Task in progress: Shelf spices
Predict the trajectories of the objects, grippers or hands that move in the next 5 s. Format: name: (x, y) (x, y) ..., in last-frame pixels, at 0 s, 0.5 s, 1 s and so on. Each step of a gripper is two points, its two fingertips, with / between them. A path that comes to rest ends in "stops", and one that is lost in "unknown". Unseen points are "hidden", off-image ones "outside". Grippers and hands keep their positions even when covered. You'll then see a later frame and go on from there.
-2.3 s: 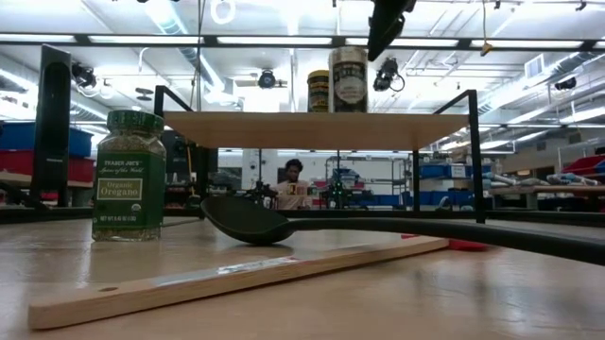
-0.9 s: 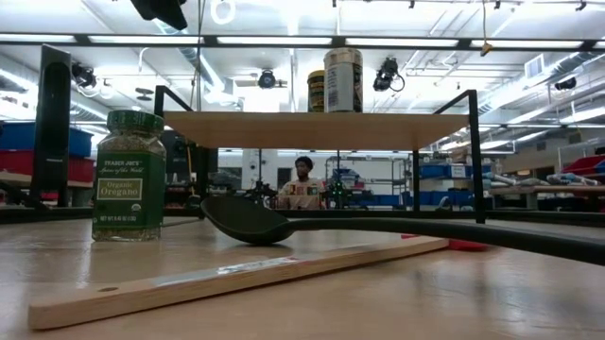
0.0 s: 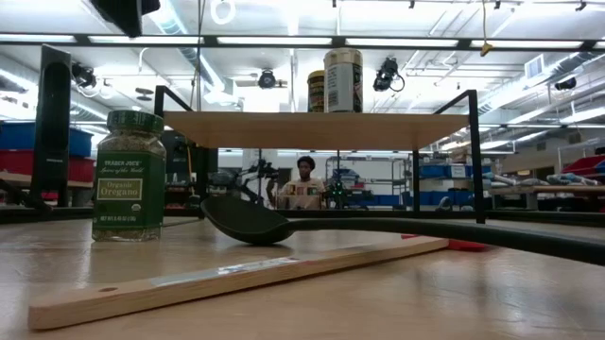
tall white spice canister: (343, 83) (343, 83) (343, 83) (343, 83) (343, 83) (343, 83) (343, 83) (344, 83) (354, 86) (359, 88) (359, 88)
robot's left gripper: (134, 35)/outside (131, 59)/(88, 9) (138, 61)/(100, 19) (142, 61)/(106, 21) (164, 52)/(136, 10) (218, 66)/(209, 43) (273, 62)/(272, 50) (319, 53)/(319, 36) (336, 85)/(339, 71) (326, 76)/(328, 61) (256, 32)/(254, 12)

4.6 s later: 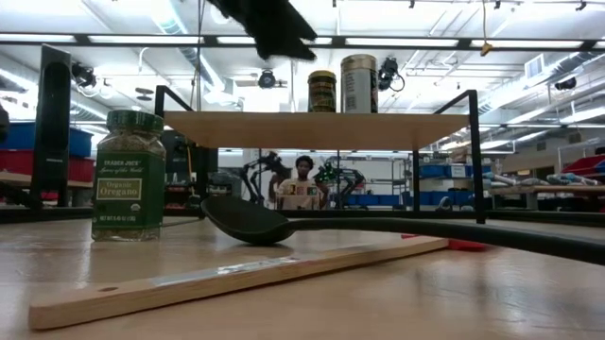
robot's left gripper: (315, 58)/(316, 41) (248, 38)/(246, 18) (231, 70)/(222, 48) (213, 80)/(197, 54) (188, 73)/(170, 46) (185, 64)/(168, 33) (182, 67)/(167, 37) (145, 93)/(123, 69) (131, 120)/(109, 104) (150, 141)/(123, 133) (154, 144)/(128, 138)

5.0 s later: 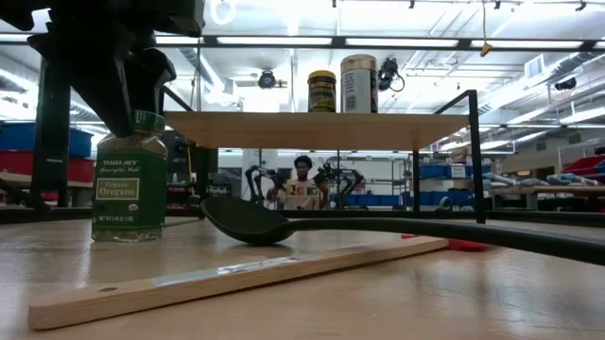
green oregano jar: (130, 176) (130, 176) (135, 163) (163, 100) (191, 37) (211, 46) (224, 72) (230, 97) stops
robot's left gripper: (154, 144)/(128, 138) (156, 143)/(132, 137) (159, 141)/(142, 137) (159, 139)/(147, 134) (201, 27)/(191, 8) (220, 6)/(216, 0) (231, 59)/(232, 53) (239, 92)/(238, 86) (245, 89)/(245, 80) (252, 46)/(254, 34) outside

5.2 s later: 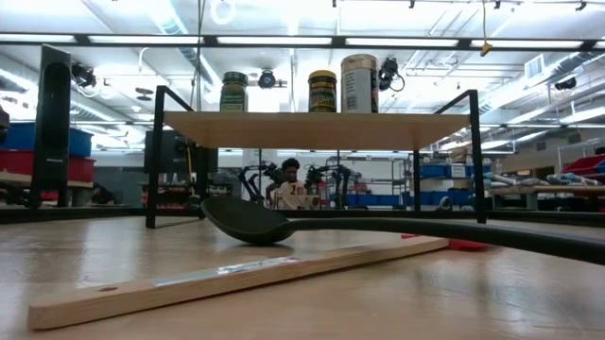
tall white spice canister: (359, 88) (359, 88) (359, 88) (359, 88) (359, 88) (359, 88) (359, 88) (359, 88) (354, 87) (337, 86) (318, 86)
robot's right gripper: outside (373, 9)/(375, 27) (374, 34)/(374, 51) (372, 44)/(372, 62) (372, 40)/(371, 60) (365, 43)/(368, 60) (365, 56)/(366, 57) (386, 95)/(386, 95) (382, 110)/(382, 110) (360, 98)/(360, 98) (340, 85)/(340, 85)

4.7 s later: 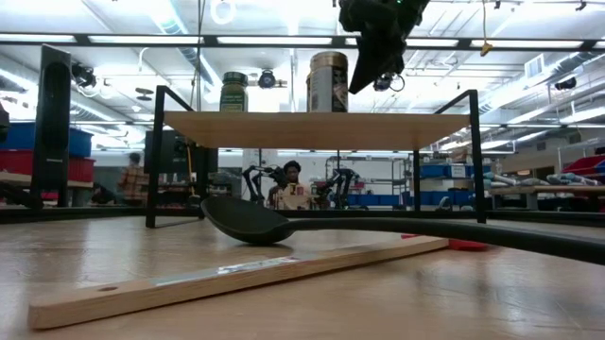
tall white spice canister: (329, 86) (311, 85) (295, 86) (293, 86) (293, 86) (291, 89) (288, 92) (288, 93) stops
robot's right gripper: (352, 93)/(352, 93) (335, 81)/(335, 81) (316, 63)/(316, 63) (314, 57)/(314, 57) (299, 99)/(299, 99) (299, 98)/(299, 98) (292, 88)/(292, 88) (290, 74)/(290, 74) (307, 81)/(307, 81) (299, 82)/(299, 82) (288, 76)/(288, 76)

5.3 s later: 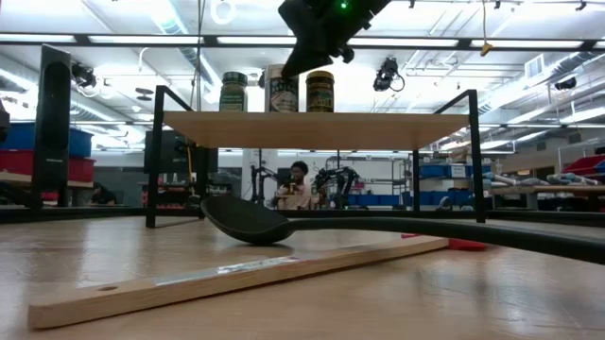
robot's right gripper: (284, 75)/(284, 75) (280, 71)/(280, 71) (280, 70)/(280, 70) (265, 53)/(265, 53) (294, 80)/(294, 80) (304, 88)/(304, 88) (313, 95)/(314, 95) (313, 92)/(313, 92) outside outside outside

